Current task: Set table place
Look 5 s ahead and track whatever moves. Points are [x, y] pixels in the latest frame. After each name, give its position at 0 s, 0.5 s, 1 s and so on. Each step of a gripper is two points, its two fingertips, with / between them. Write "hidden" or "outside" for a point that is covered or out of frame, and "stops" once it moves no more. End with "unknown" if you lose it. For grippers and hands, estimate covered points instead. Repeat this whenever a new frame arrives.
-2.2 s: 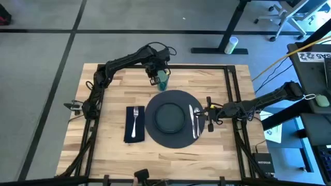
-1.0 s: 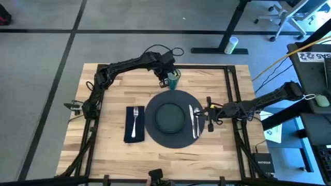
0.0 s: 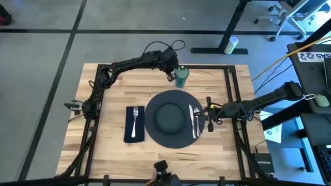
teal drinking glass: [182, 78] [185, 79] [188, 79] [189, 80] [189, 79] [188, 78] [187, 77] [188, 76] [191, 78] [194, 80] [196, 83]
left gripper: [178, 73]/[175, 73] [181, 75]/[178, 75] [184, 77]/[182, 76] [181, 77]/[181, 74] [174, 73]/[177, 71] [172, 72]/[176, 69] stops
right gripper: [194, 115]/[194, 113] [194, 115]/[194, 113] [194, 112]/[194, 110] [195, 99]/[195, 97] [195, 85]/[195, 83] [193, 83]/[193, 80] [192, 81]/[190, 77] [193, 78]/[191, 75] [196, 80]/[194, 77] [198, 82]/[196, 80] [200, 84]/[198, 82]

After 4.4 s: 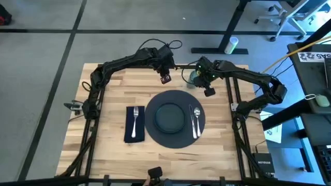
teal drinking glass: [194, 80] [196, 82] [198, 85] [200, 88] stops
left gripper: [170, 72]/[175, 69] [171, 73]/[175, 70] [171, 73]/[176, 71] [171, 74]/[176, 71] [171, 74]/[176, 71] [171, 74]/[176, 71] [171, 74]/[176, 72] [170, 76]/[173, 73] [177, 81]/[178, 78] [189, 84]/[189, 83] [194, 91]/[194, 90]
right gripper: [198, 81]/[196, 79] [199, 84]/[197, 81] [201, 86]/[199, 84] [202, 89]/[200, 86] [202, 89]/[200, 86] [203, 89]/[200, 86] [203, 89]/[200, 85] [204, 88]/[201, 84] [205, 89]/[202, 83] [205, 90]/[205, 84] [206, 95]/[208, 91]

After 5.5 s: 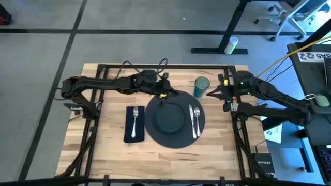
left gripper: [179, 95]/[179, 93] [161, 97]/[161, 96] [147, 99]/[147, 98] [139, 101]/[139, 100] [133, 102]/[133, 101] [132, 102]/[132, 101] [131, 104]/[131, 102] [131, 100]/[131, 99] stops

